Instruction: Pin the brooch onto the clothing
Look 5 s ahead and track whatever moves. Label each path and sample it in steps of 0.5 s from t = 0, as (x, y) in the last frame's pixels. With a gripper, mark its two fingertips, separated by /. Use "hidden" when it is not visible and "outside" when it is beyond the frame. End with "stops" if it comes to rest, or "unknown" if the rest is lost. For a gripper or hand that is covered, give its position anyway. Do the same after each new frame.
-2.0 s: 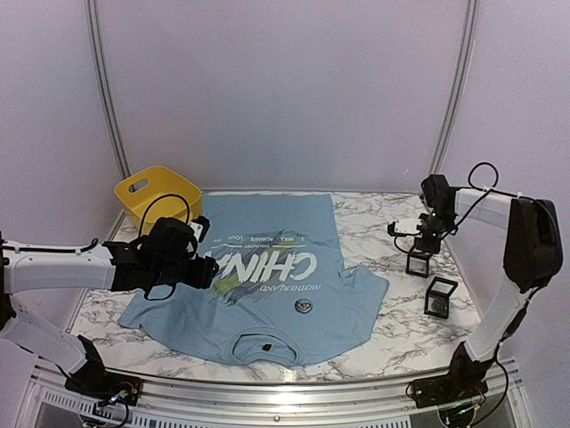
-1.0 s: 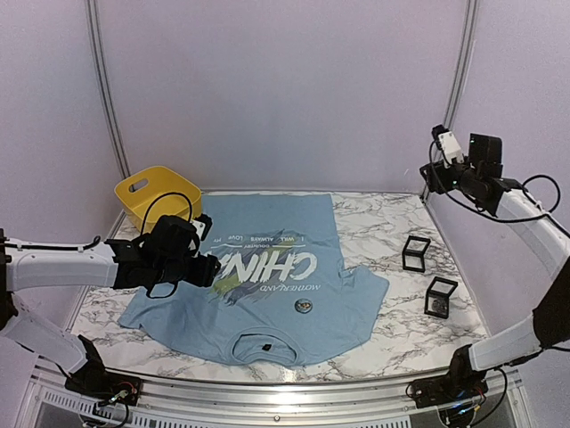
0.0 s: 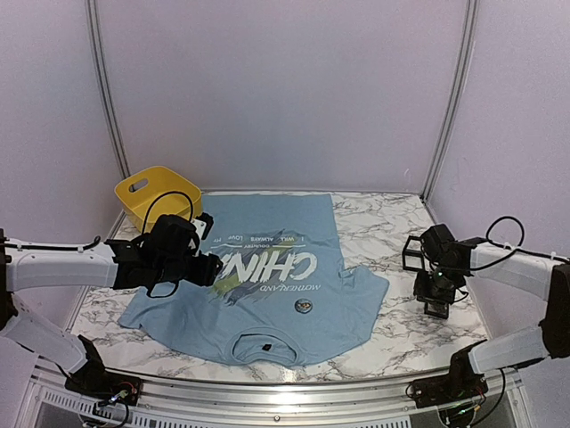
black brooch display case: (440, 298) (438, 297) (429, 289) (414, 278) stops
round silver-backed brooch: (437, 306) hidden hidden (412, 286) (412, 286) (412, 286) (412, 286) hidden (333, 279) (310, 293) (299, 306)
robot's left gripper: (200, 258)/(221, 265) (199, 258)/(221, 266) (199, 258)/(221, 266) (199, 258)/(221, 266) (199, 257)/(220, 266) (199, 257)/(220, 266) (197, 254)/(219, 263) (196, 242)/(218, 249) (260, 249)/(267, 283) (297, 271)/(292, 293) (301, 292)/(291, 314)
robot's right gripper: (420, 298)/(429, 300) (423, 302)/(427, 303) (413, 290)/(413, 291) (401, 277)/(411, 280) (406, 281)/(423, 285) (407, 281)/(420, 284) (410, 281)/(422, 283) (379, 274)/(390, 273) (334, 268)/(340, 264) (311, 302)/(313, 296) (303, 311)/(303, 304)

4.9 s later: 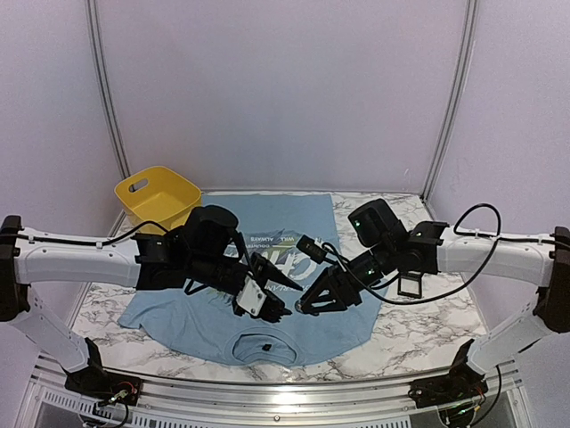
round silver-backed brooch: (299, 306) (297, 309) hidden (319, 277) (308, 279) (307, 278) (306, 276) (304, 270) (303, 266) stops
robot's left gripper: (301, 290)/(291, 312) (302, 298)/(294, 313) (299, 309)/(299, 310) (307, 288)/(307, 288) (301, 281)/(301, 281) (301, 277)/(301, 277) (300, 276)/(300, 276) (294, 272)/(295, 279) (294, 267)/(295, 272) (292, 267)/(292, 268) (291, 267)/(291, 267)
robot's right gripper: (303, 310)/(304, 303) (299, 314)/(300, 307) (296, 311)/(297, 303) (303, 282)/(305, 264) (319, 282)/(319, 264) (317, 279)/(316, 266) (313, 277)/(313, 275) (312, 270)/(312, 270) (312, 269)/(312, 269) (311, 271)/(311, 258) (306, 272)/(306, 258)

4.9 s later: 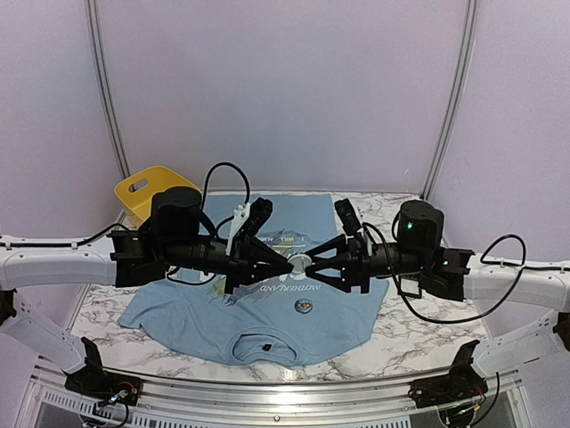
round silver-backed brooch: (299, 265) (299, 266) (298, 267) (297, 268) (293, 274) stops
robot's left gripper: (291, 268)/(291, 268) (291, 270)/(291, 270) (290, 270)/(290, 270) (290, 272)/(290, 273) (288, 281)/(288, 281) stops
robot's right gripper: (306, 272)/(306, 259) (302, 275)/(300, 257) (301, 272)/(301, 264) (300, 269)/(300, 268) (295, 277)/(295, 276) (292, 289)/(291, 278) (315, 273)/(315, 255) (303, 271)/(303, 268) (303, 277)/(303, 269) (303, 279)/(303, 274) (302, 278)/(302, 277)

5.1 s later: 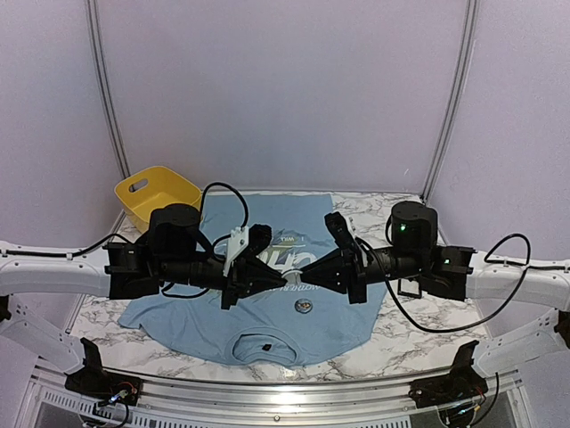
round silver-backed brooch: (293, 277) (306, 263) (315, 268) (321, 275) (311, 282) (296, 287) (288, 297) (284, 303) (282, 307) stops
robot's left gripper: (285, 282)/(285, 282) (266, 246)/(279, 263) (258, 290)/(266, 300) (279, 302)/(285, 315) (279, 313)/(279, 313) (272, 302)/(278, 315) (275, 315)/(275, 315) stops
robot's right gripper: (302, 278)/(302, 277) (312, 264)/(313, 264) (331, 285)/(331, 285) (327, 279)/(327, 279) (317, 283)/(317, 283) (303, 290)/(303, 290) (294, 298)/(294, 298) (289, 300)/(289, 299) (289, 307)/(289, 307) (288, 312)/(288, 312) (288, 313)/(288, 313)

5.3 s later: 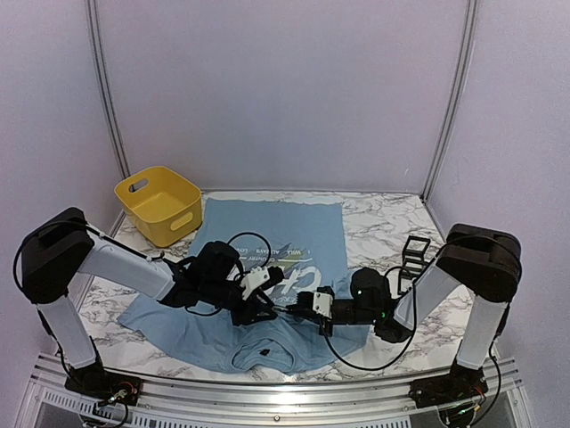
round silver-backed brooch: (281, 309) (280, 309) (281, 309) (281, 307) (281, 304) (283, 301) stops
robot's left gripper: (272, 305)/(275, 315) (269, 300)/(271, 315) (271, 302)/(272, 309) (273, 307)/(274, 310) (274, 308)/(274, 308) (274, 305)/(274, 305) stops
robot's right gripper: (288, 312)/(288, 311) (286, 313)/(286, 313) (287, 313)/(287, 312) (286, 312)/(286, 311) (288, 311)/(289, 303) (288, 318)/(291, 309) (287, 307)/(287, 307) (288, 314)/(291, 305) (295, 308)/(295, 290) (288, 305)/(287, 299) (286, 306)/(285, 300)

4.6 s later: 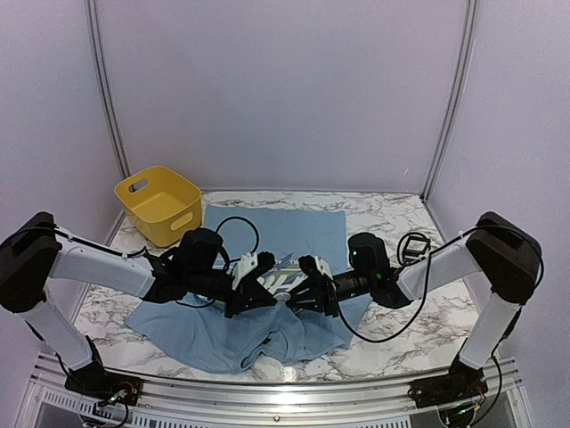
round silver-backed brooch: (282, 297) (282, 297) (280, 298) (276, 299) (277, 296) (281, 295) (283, 299) (279, 312) (278, 315) (284, 314) (285, 314)
round patterned badge: hidden hidden hidden hidden hidden hidden hidden hidden (299, 317) (309, 323) (310, 324)
robot's left gripper: (274, 301)/(274, 301) (274, 302)/(274, 302) (274, 303)/(274, 303) (271, 304)/(271, 304) (273, 301)/(273, 301) (274, 301)/(274, 301) (275, 302)/(275, 302) (267, 307)/(265, 345) (238, 266)/(253, 303) (183, 294)/(198, 299) (193, 329)/(204, 333)
robot's right gripper: (287, 304)/(286, 299) (284, 306)/(283, 300) (283, 304)/(283, 303) (278, 303)/(278, 302) (282, 299)/(282, 297) (285, 299)/(285, 296) (296, 288)/(298, 276) (325, 271)/(333, 264) (356, 299)/(356, 299) (392, 317)/(392, 317) (344, 241)/(344, 241)

